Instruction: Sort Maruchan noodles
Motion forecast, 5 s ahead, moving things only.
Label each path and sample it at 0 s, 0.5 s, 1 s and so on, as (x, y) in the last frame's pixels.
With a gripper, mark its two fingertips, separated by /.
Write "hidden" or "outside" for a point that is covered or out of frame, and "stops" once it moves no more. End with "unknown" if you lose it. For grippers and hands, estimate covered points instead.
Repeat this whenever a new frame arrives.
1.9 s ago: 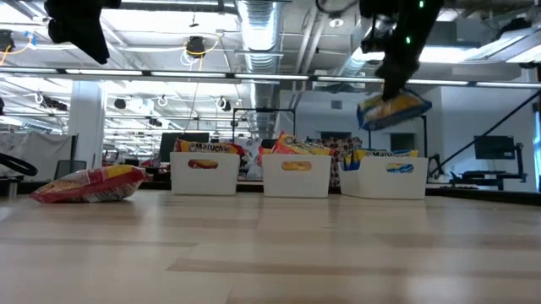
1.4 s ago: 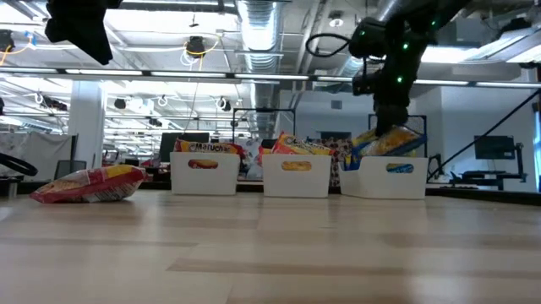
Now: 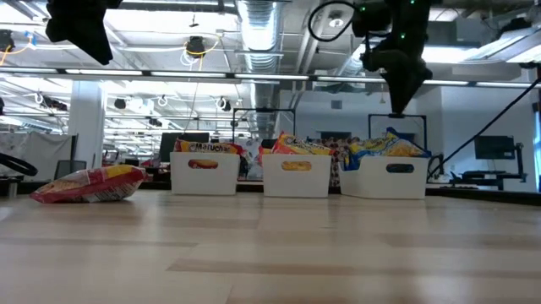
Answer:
robot's left gripper: (109, 64)/(112, 60) (110, 64)/(112, 60) (110, 64)/(113, 60) (110, 64)/(113, 60) (110, 64)/(113, 61) (110, 64)/(113, 60) (110, 64)/(113, 61) (116, 79)/(116, 77) (138, 110)/(122, 104) (146, 153)/(126, 147) (139, 172)/(119, 163)
robot's right gripper: (393, 113)/(396, 114) (403, 134)/(408, 134) (405, 162)/(410, 161) (415, 150)/(419, 149) (369, 131)/(374, 131) (387, 153)/(392, 152) (372, 105)/(377, 107) (362, 70)/(367, 74) (351, 85)/(356, 88) (352, 89)/(357, 92) (353, 90)/(357, 93)

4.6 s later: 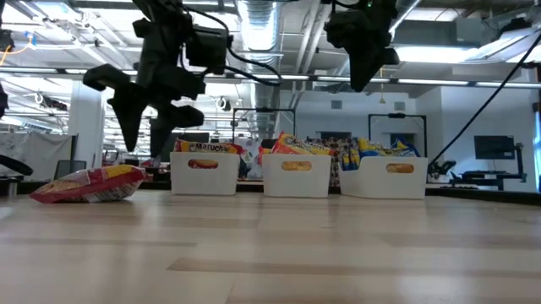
red and yellow noodle packet: (91, 185) (91, 184) (94, 181) (92, 180) (100, 183) (101, 183) (119, 183) (184, 184) stops
robot's left gripper: (150, 156)/(130, 150) (137, 178)/(117, 169) (138, 181)/(128, 176) (123, 172)/(123, 172) (146, 131)/(146, 131) (73, 143)/(73, 143) (97, 179)/(97, 179) (168, 175)/(168, 175) (176, 117)/(176, 117) (167, 38)/(167, 38) (154, 20)/(154, 20)
robot's right gripper: (352, 90)/(357, 93) (353, 90)/(357, 93) (353, 90)/(357, 93) (353, 90)/(357, 93) (353, 82)/(357, 87) (354, 68)/(358, 74) (354, 69)/(358, 76) (353, 69)/(357, 75) (340, 67)/(344, 74) (268, 37)/(277, 57) (218, 104)/(234, 122)

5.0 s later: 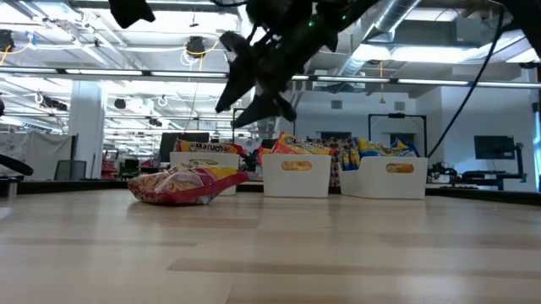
red and yellow noodle packet: (185, 184) (185, 184) (184, 183) (197, 151) (214, 110) (225, 82) (241, 72) (267, 65) (277, 66) (277, 69) (278, 71)
robot's left gripper: (154, 20)/(154, 20) (154, 24)/(154, 24) (150, 27)/(150, 27) (151, 28)/(151, 28) (156, 36)/(156, 36) (158, 40)/(158, 40) (174, 59)/(174, 59) (195, 105)/(195, 105) (213, 140)/(213, 140) (212, 153)/(212, 153) (209, 153)/(209, 153)
robot's right gripper: (218, 104)/(234, 122) (204, 155)/(225, 173) (206, 177)/(221, 188) (215, 168)/(215, 169) (228, 91)/(228, 92) (246, 70)/(246, 70) (251, 70)/(251, 70) (282, 59)/(282, 59) (289, 59)/(289, 59) stops

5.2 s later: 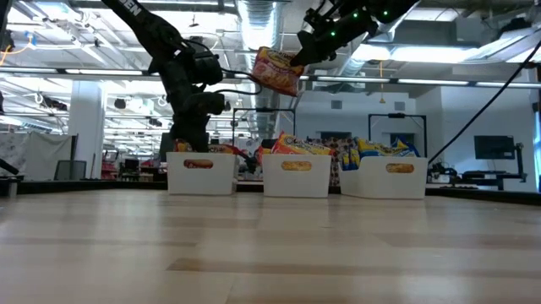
red and yellow noodle packet: (278, 72) (279, 73) (280, 75) (274, 73) (268, 78) (223, 78) (189, 111) (195, 123) (200, 135) (204, 142) (207, 142)
robot's left gripper: (206, 155)/(206, 155) (206, 171)/(206, 171) (208, 164)/(208, 164) (212, 144)/(212, 144) (201, 83)/(201, 83) (187, 23)/(187, 23) (172, 37)/(172, 37) (146, 69)/(146, 69) (156, 111)/(156, 111) (167, 144)/(167, 144) (179, 159)/(179, 159)
robot's right gripper: (290, 63)/(290, 63) (290, 64)/(290, 64) (291, 67)/(291, 67) (288, 67)/(288, 67) (280, 68)/(280, 68) (244, 70)/(244, 70) (211, 98)/(211, 98) (214, 122)/(214, 122) (219, 131)/(219, 131) (220, 133)/(220, 133) (220, 135)/(221, 135)

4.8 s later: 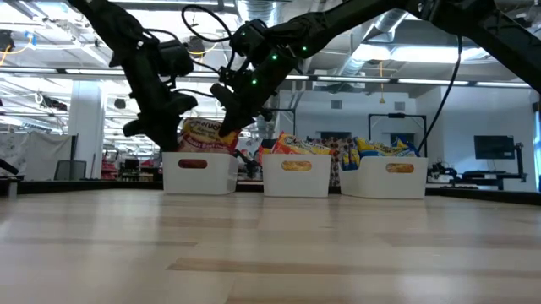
robot's left gripper: (175, 156)/(175, 156) (181, 161)/(181, 161) (178, 151)/(178, 151) (176, 147)/(176, 147) (165, 119)/(165, 119) (157, 77)/(157, 77) (150, 81)/(150, 81) (145, 72)/(145, 72) (142, 74)/(142, 74) (137, 72)/(137, 72) (121, 40)/(121, 40)
robot's right gripper: (219, 133)/(219, 133) (220, 135)/(222, 136) (222, 121)/(224, 123) (222, 119)/(231, 123) (203, 105)/(214, 112) (196, 136)/(207, 142) (189, 126)/(200, 133) (192, 110)/(203, 119) (187, 128)/(197, 136) (181, 91)/(190, 100) (200, 2)/(205, 15)

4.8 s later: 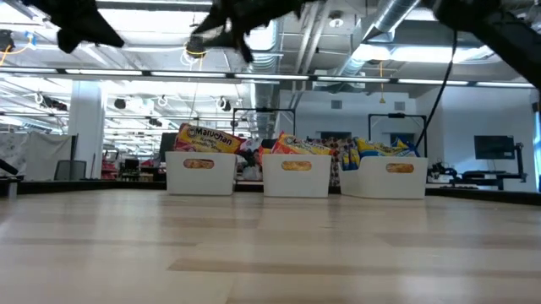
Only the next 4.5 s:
robot's left gripper: (128, 51)/(128, 51) (118, 28)/(118, 28) (143, 65)/(143, 65) (148, 104)/(148, 104) (151, 109)/(151, 109) (149, 114)/(149, 114) stops
robot's right gripper: (190, 44)/(197, 57) outside outside outside outside outside (432, 43)/(430, 54) (424, 69)/(420, 81) (421, 87)/(417, 99) (422, 93)/(418, 105)

